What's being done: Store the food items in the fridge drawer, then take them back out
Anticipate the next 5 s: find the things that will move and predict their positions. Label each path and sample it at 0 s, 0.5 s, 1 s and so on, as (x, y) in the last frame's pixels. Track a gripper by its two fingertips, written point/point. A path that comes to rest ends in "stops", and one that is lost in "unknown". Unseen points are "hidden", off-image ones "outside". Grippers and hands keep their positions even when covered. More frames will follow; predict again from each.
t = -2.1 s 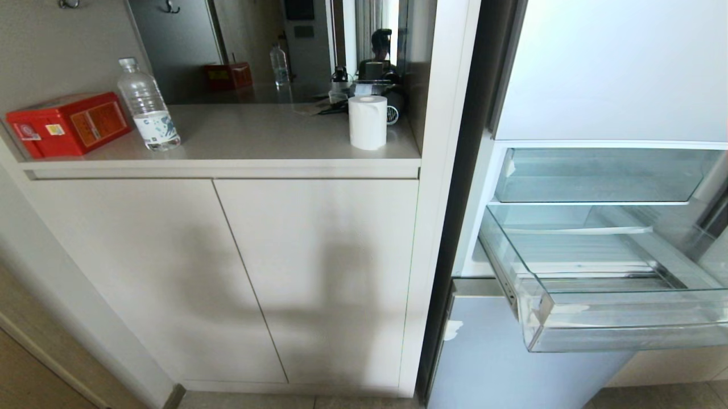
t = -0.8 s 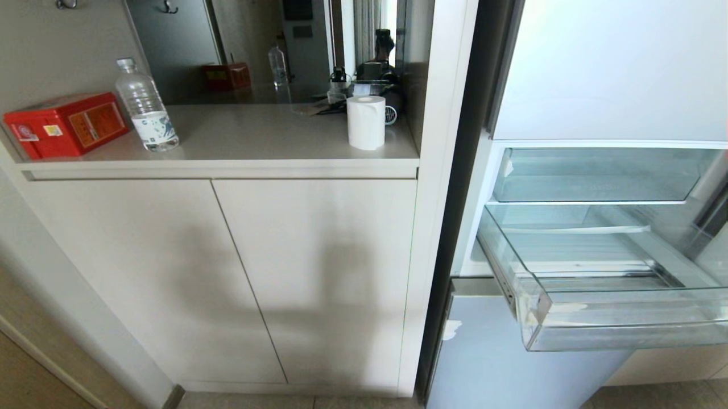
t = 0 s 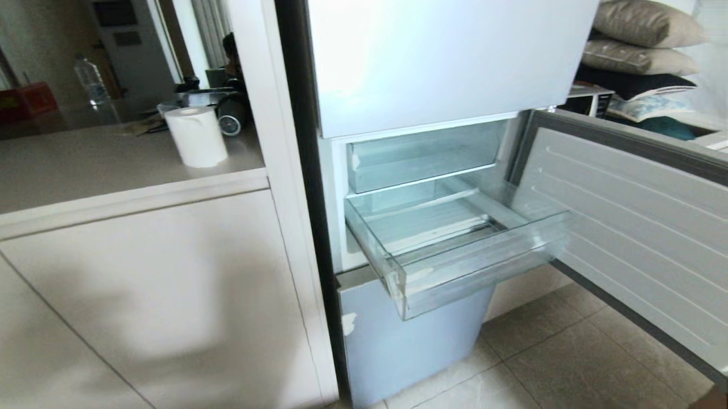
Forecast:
clear plastic fridge drawer: (447, 241) (386, 241) stops

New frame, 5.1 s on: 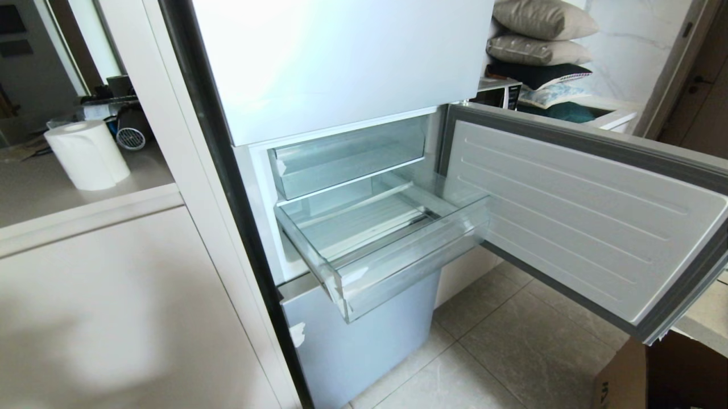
red pomegranate: hidden hidden hidden hidden hidden (714, 344) (590, 276) (489, 221) (437, 197) (421, 193) (414, 208)
robot's right gripper: outside outside outside outside outside (688, 333)/outside (562, 270)/(594, 268) (461, 211)/(487, 208) (415, 193)/(441, 189) (402, 185)/(429, 181) (396, 186)/(426, 182)

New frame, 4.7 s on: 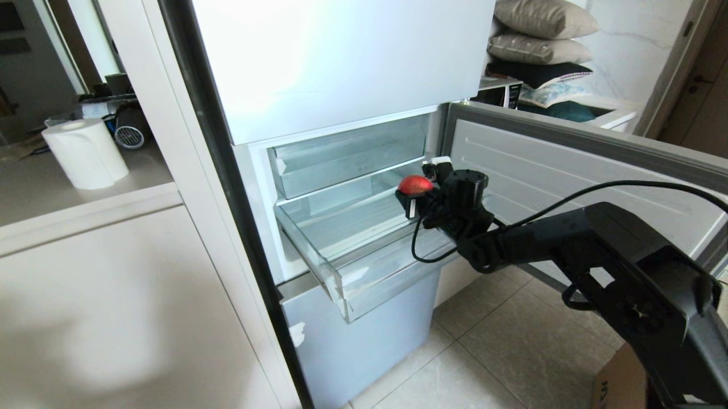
red pomegranate: (416, 193) (412, 222) (427, 212) (430, 209) (437, 214) stops
robot's right gripper: (399, 188)/(426, 184) (395, 184)/(428, 179) (408, 177)/(435, 175) (462, 176)/(463, 176) (546, 284)/(547, 284) outside outside outside outside outside outside

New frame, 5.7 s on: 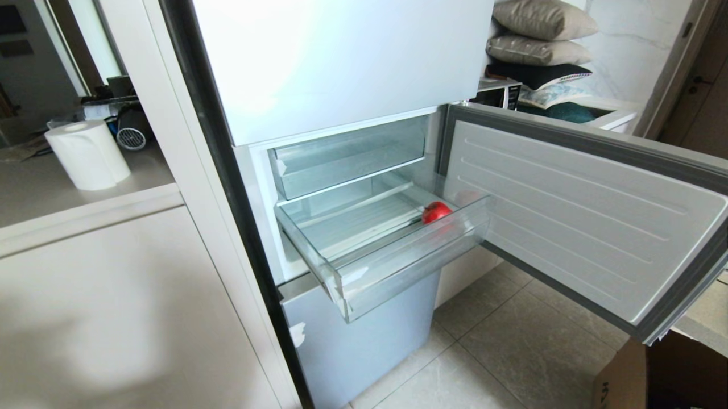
orange bell pepper: hidden hidden (715, 348) (573, 290) (484, 222) (439, 198) (420, 202) (404, 210) (399, 235) (397, 244) (397, 244)
robot's right gripper: outside outside (688, 332)/outside (540, 276)/(570, 274) (457, 219)/(484, 217) (417, 193)/(444, 191) (391, 192)/(418, 190) (384, 203)/(415, 200) (387, 192)/(423, 190) (430, 176)/(433, 176) (575, 244)/(577, 244)

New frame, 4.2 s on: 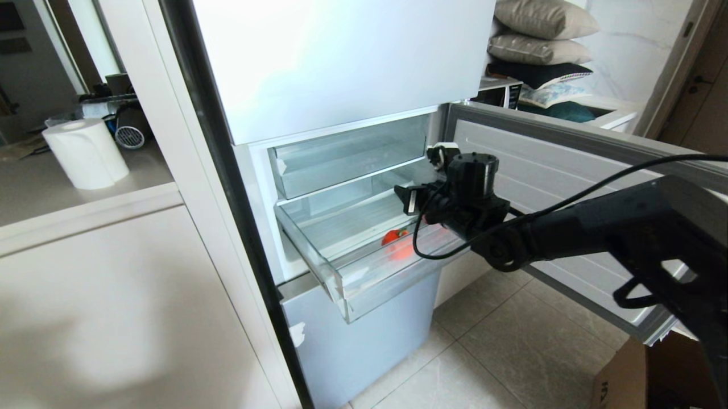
red pomegranate: (438, 215) (438, 215) (438, 215) (438, 215) (438, 215) (453, 217) (512, 232) (590, 253) (657, 272) stops
orange bell pepper: (397, 244) (397, 244) (397, 244) (397, 244) (397, 244) (413, 245) (465, 256) (533, 272) (593, 286) stops
clear plastic fridge drawer: (381, 241) (381, 241) (381, 241) (381, 241) (381, 241) (397, 240) (456, 247) (533, 259) (599, 269) stops
robot's right gripper: (396, 183)/(423, 182) (471, 190)/(472, 189) (677, 269)/(678, 269) outside outside outside outside outside outside (635, 375)/(637, 375) (565, 328)/(567, 328)

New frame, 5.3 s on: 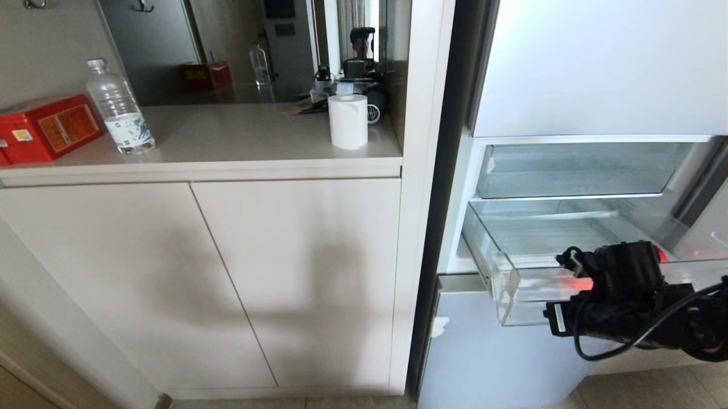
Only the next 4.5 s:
red pomegranate: (646, 259) (614, 231) (601, 220) (590, 212) stops
orange bell pepper: (580, 272) (552, 242) (543, 228) (536, 221) stops
clear plastic fridge drawer: (591, 259) (574, 238) (565, 229) (560, 225) stops
robot's right gripper: (544, 310)/(545, 310) (508, 271)/(509, 271) (490, 256)/(491, 256) (484, 247)/(484, 248) (481, 243)/(481, 243) (480, 235)/(481, 235) (486, 243)/(487, 244) (527, 260)/(528, 260) (668, 336)/(670, 336) outside

